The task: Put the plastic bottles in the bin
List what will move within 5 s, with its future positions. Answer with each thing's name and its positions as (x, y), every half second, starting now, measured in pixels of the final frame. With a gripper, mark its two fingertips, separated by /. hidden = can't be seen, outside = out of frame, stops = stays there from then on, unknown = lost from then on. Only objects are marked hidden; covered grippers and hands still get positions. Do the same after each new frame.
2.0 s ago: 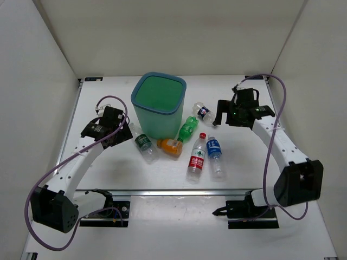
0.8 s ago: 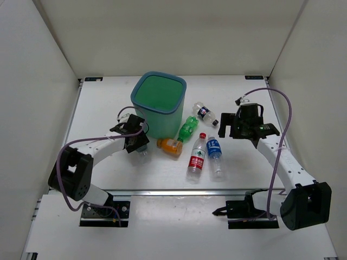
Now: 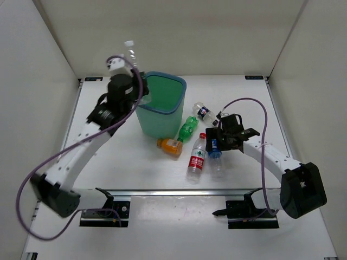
clear bottle with dark green label: (138, 74) (161, 86) (163, 111) (170, 107) stops
clear bottle with blue label: (215, 155) (217, 155) (215, 135) (187, 77) (152, 80) (154, 106) stops
robot's left gripper: (134, 84)/(146, 81) (149, 81)/(169, 79) (120, 88)/(140, 83) (114, 153)/(131, 146) (118, 155)/(135, 149) (133, 149)/(151, 148) (155, 150)/(167, 162) (165, 145)/(167, 164) (173, 142)/(172, 160) (175, 143)/(173, 160) (171, 144)/(170, 161)
robot's right gripper: (207, 149)/(225, 147) (210, 157)/(225, 157) (217, 145)/(227, 146) (177, 73)/(187, 68) (147, 82)/(158, 75) (159, 89)/(176, 78) (206, 101)/(225, 98) (216, 106)/(234, 105) (213, 113)/(229, 112) (214, 116)/(230, 115) (215, 119)/(230, 119)

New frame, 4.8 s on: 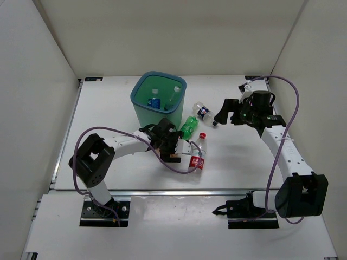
orange juice bottle: (168, 151) (165, 150) (171, 120) (158, 82) hidden hidden hidden hidden hidden hidden hidden
clear bottle with red label and cap: (197, 157) (197, 157) (197, 157) (197, 157) (197, 157) (198, 156) (204, 140) (191, 86) (165, 79) (157, 94) (160, 101)
robot's left gripper: (175, 143)/(173, 160) (170, 144)/(170, 157) (179, 113)/(186, 129) (147, 67)/(163, 71) (147, 71)/(166, 69) (119, 90)/(137, 84) (116, 153)/(131, 144) (120, 159)/(136, 151) (122, 161)/(137, 153) (122, 162)/(138, 155) (132, 151)/(149, 151)
robot's right gripper: (215, 118)/(231, 118) (215, 119)/(230, 119) (213, 123)/(228, 123) (202, 138)/(218, 138) (195, 144)/(213, 141) (193, 147)/(211, 146) (201, 140)/(210, 140) (191, 64)/(201, 62) (154, 69)/(163, 64) (149, 88)/(158, 84) (152, 81)/(171, 72)

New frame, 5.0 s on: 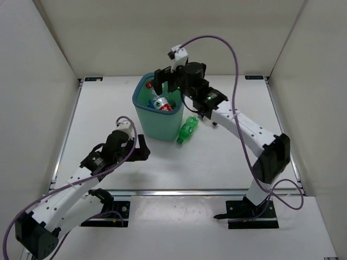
green bin with blue rim: (159, 106) (159, 103) (159, 100) (157, 97) stops
clear bottle with dark green label: (169, 102) (168, 99) (166, 95) (164, 93) (164, 92) hidden (165, 92) stops
clear bottle with blue label: (153, 107) (153, 104) (152, 101) (150, 99) (150, 99) hidden hidden hidden (150, 99) stops
clear bottle with red label and cap: (160, 101) (159, 97) (159, 93) (157, 91) (157, 90) hidden (157, 90) stops
green plastic bottle: (187, 130) (189, 129) (191, 127) (193, 123) (193, 122) (182, 91) (166, 72) hidden hidden hidden hidden
small Pepsi bottle with black cap: (205, 114) (205, 114) (205, 114) (206, 113) (207, 112) (207, 112) (207, 112) (207, 112) (208, 112) (205, 92) (171, 67)
robot's left gripper: (133, 151)/(150, 151) (166, 155)/(180, 162) (176, 136)/(191, 144) (181, 125)/(195, 133) (185, 124)/(195, 130) (181, 105)/(193, 111) (153, 69)/(168, 72) (137, 77)/(156, 78) (116, 82)/(137, 80) (99, 133)/(117, 127) (107, 147)/(124, 140)
robot's right gripper: (152, 81)/(171, 71) (213, 91)/(234, 91) (233, 98)/(253, 102) (237, 99)/(257, 103) (238, 103)/(257, 108) (229, 106)/(248, 108) (208, 108)/(223, 103) (201, 111)/(214, 105) (200, 114)/(213, 109) (203, 109)/(211, 107) (159, 54)/(168, 47)

